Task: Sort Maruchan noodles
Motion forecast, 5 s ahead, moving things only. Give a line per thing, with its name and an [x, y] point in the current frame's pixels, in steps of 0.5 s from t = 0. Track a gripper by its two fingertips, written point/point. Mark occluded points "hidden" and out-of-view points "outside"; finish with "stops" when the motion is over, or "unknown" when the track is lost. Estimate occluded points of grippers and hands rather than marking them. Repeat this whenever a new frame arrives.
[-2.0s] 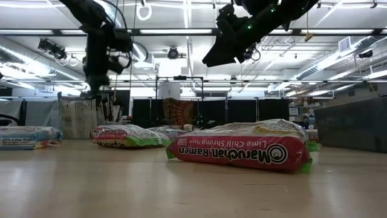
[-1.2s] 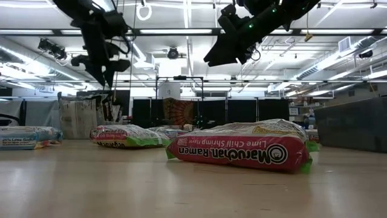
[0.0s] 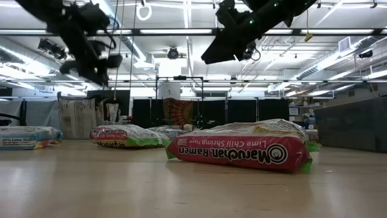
blue and yellow ramen packet: [167, 133] [167, 133] [167, 133] [168, 130] [170, 108] [203, 41] [340, 8] [364, 68] [377, 82] [378, 88] [373, 93]
robot's left gripper: [104, 85]/[109, 85] [122, 11]/[124, 6] [117, 2]/outside outside outside outside outside outside outside outside outside
robot's right gripper: [200, 59]/[204, 63] [158, 91]/[166, 90] [151, 129]/[158, 123] [156, 137]/[160, 133] [157, 90]/[157, 90] [195, 17]/[195, 17] outside [368, 42]/[368, 42] outside outside [385, 68]/[385, 69]

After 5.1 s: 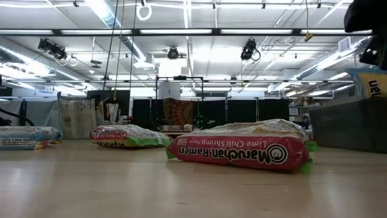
blue and yellow ramen packet: [372, 94] [376, 97] [380, 99] stops
blue and yellow ramen packet: [295, 136] [295, 136] [295, 136] [295, 136] [295, 136] [295, 136] [296, 135] [298, 126] [309, 98] [342, 55] [358, 84]
robot's right gripper: outside outside [386, 41]/[384, 45] [295, 87]/[300, 86] [293, 126]/[299, 124] [289, 133]/[299, 131] [302, 131]/[309, 128] [309, 129]/[309, 129] [305, 75]/[305, 75] [338, 28]/[338, 28] [373, 66]/[373, 66]

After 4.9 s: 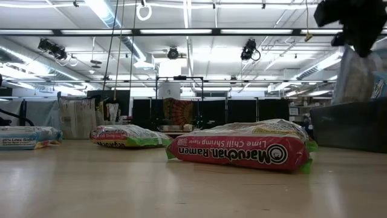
blue and yellow ramen packet: [357, 79] [364, 107] stops
robot's right gripper: [367, 56]/[366, 56] [370, 81]/[367, 83] [366, 4]/[359, 15] outside outside outside outside outside outside outside outside

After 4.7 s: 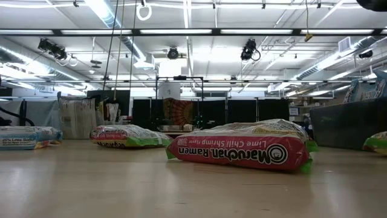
blue and yellow ramen packet: hidden hidden hidden [360, 40] [312, 67] [338, 97] [342, 108] [340, 113] stops
robot's left gripper: outside [64, 14]/[53, 1] [37, 56]/[29, 50] [45, 59]/[37, 53] [67, 62]/[63, 59] [76, 46]/[73, 38] [47, 54]/[48, 45] [54, 61]/[53, 55] [49, 67]/[46, 65] [38, 94]/[23, 89] [43, 110]/[34, 105]
robot's right gripper: outside outside outside [382, 25]/[381, 25] [316, 57]/[315, 57] [347, 79]/[347, 79] [363, 91]/[354, 88] [314, 33]/[307, 38] outside outside/[180, 9] [173, 4]/[181, 16]

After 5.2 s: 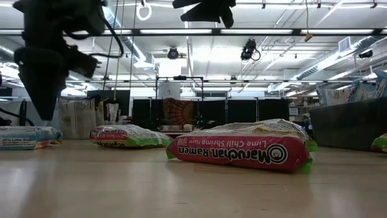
blue and yellow ramen packet: [29, 137] [28, 136] [58, 118] [156, 52] [205, 16] [216, 13] [224, 12] [243, 15] [343, 41] [337, 82] [336, 88]
robot's left gripper: [49, 120]/[46, 119] [44, 133]/[52, 138] [60, 124]/[61, 124] [166, 35]/[166, 35] outside outside outside outside outside outside outside
robot's right gripper: [173, 7]/[181, 19] [175, 12]/[182, 24] outside outside/[265, 3] outside outside outside/[228, 5] outside/[232, 3] [330, 30]/[324, 34] [328, 72]/[320, 73] [327, 77]/[319, 78]

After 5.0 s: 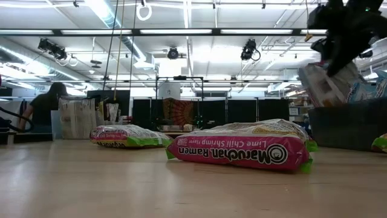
blue and yellow ramen packet: [336, 88] [337, 102] [343, 108] stops
pink and green ramen packet: [130, 136] [130, 136] [130, 136] [130, 136] [130, 136] [130, 136] [132, 136] hidden hidden hidden [232, 5]
robot's left gripper: outside outside outside outside [138, 49]/[137, 43] [158, 118]/[150, 119] [153, 136]/[146, 137] [147, 95]/[146, 95] outside outside outside
robot's right gripper: [327, 77]/[319, 78] [330, 67]/[321, 68] [360, 90]/[354, 92] [368, 92]/[360, 93] [277, 24]/[276, 34] [255, 0]/[256, 16] [267, 4]/[267, 20] [272, 15]/[270, 27] outside/[261, 16] outside outside

